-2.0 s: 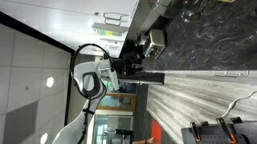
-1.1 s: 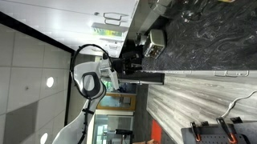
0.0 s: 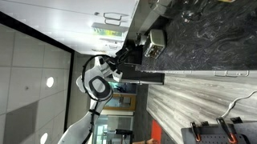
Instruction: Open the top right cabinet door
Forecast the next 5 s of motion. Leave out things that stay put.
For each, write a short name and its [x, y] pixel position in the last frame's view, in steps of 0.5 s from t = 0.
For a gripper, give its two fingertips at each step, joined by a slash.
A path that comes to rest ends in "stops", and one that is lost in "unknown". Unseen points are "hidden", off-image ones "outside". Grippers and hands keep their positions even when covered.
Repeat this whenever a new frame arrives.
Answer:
white cabinet door: [91, 7] [91, 7] [91, 7] [91, 7] [91, 7] [91, 7] [91, 7] [91, 7] [91, 7] [91, 7] [84, 8]
gripper: [129, 47]/[127, 54] [121, 37]/[119, 44] [108, 33]/[108, 39] [108, 33]/[109, 38] [113, 27]/[114, 33] [113, 27]/[113, 33] [110, 26]/[111, 32] [109, 20]/[111, 26] [110, 16]/[111, 21] [109, 15]/[109, 16] [108, 18]/[108, 19]

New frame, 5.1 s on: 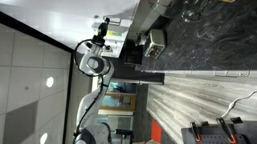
white cabinet door: [84, 8] [78, 10] [76, 12] [74, 14] [73, 16] [72, 18] [72, 18] [71, 20] [71, 23] [71, 27] [71, 29]
gripper: [108, 19]/[108, 20] [108, 22]/[108, 23] [107, 26]/[107, 26] [107, 29]/[107, 30] [106, 34]/[106, 34] [105, 36]/[105, 37] [105, 37]/[105, 37] [105, 39]/[105, 40] [103, 45]/[104, 45] [101, 54]/[101, 54] [97, 59]/[99, 58]

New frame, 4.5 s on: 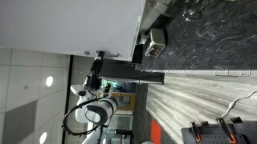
white cabinet door: [71, 27] [71, 29] [71, 31] [72, 32] [72, 33] [72, 35] [72, 36] [73, 37] stops
gripper: [101, 53]/[101, 53] [98, 59]/[99, 58] [95, 61]/[99, 58] [92, 60]/[99, 59] [92, 59]/[99, 61] [93, 60]/[98, 64] [93, 60]/[98, 64] [94, 60]/[97, 65] [91, 62]/[94, 66] [89, 63]/[92, 67] [63, 73]/[73, 74]

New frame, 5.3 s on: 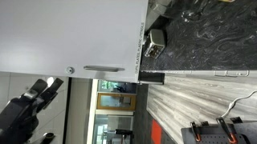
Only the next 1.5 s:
gripper: [40, 82]/[57, 80] [43, 85]/[59, 84] [53, 95]/[63, 93] [78, 86]/[83, 89]

